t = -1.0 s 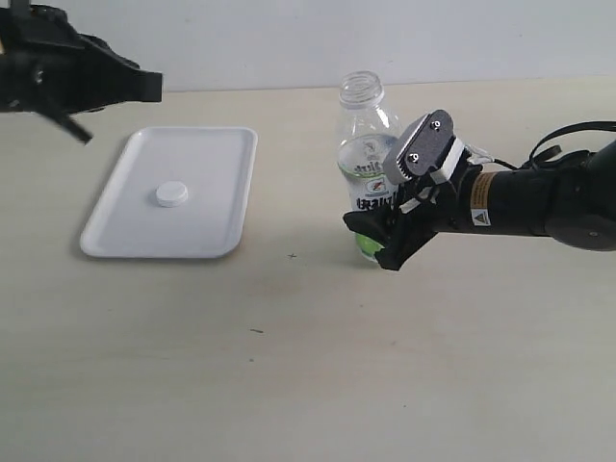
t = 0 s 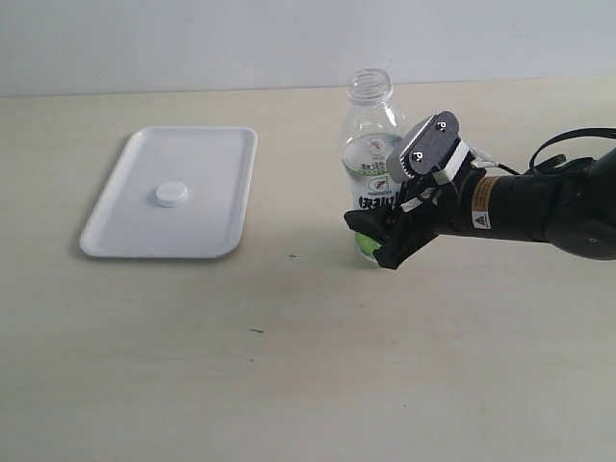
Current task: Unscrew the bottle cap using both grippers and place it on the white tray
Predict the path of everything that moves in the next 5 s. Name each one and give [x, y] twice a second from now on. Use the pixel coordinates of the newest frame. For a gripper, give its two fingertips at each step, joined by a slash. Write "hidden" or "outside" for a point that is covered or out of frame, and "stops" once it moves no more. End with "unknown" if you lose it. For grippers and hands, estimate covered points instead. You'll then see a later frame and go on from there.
clear plastic bottle: [375, 172] [381, 165] [391, 170] [397, 175] stops
robot's right gripper: [349, 222]/[376, 189] [355, 252]/[394, 203] [362, 252]/[402, 202] [384, 262]/[431, 206] [426, 267]/[495, 203] [473, 239]/[553, 203] [519, 224]/[522, 224] [519, 224]/[522, 224] outside outside outside

